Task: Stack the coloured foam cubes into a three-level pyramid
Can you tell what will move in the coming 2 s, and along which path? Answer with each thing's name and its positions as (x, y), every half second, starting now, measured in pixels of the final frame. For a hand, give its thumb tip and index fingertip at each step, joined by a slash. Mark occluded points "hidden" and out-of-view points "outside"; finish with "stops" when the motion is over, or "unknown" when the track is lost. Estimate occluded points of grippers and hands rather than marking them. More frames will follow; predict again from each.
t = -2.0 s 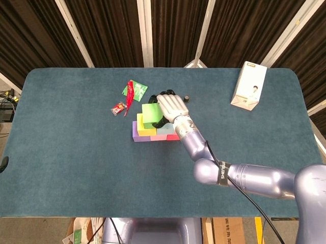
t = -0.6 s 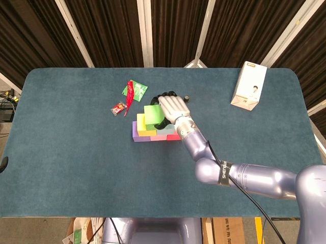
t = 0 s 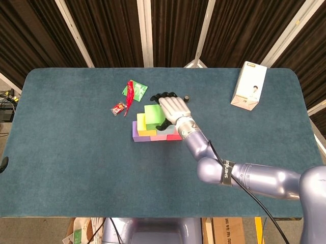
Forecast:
right robot hand: (156, 127)/(151, 100) (179, 123)/(175, 88) (209, 127)/(208, 88) (248, 152)/(252, 115) (269, 174)/(277, 141)
left robot hand: (7, 157)/(0, 135) (9, 157)/(0, 135) (12, 158)/(0, 135) (17, 161)/(0, 137) (19, 166)/(0, 140)

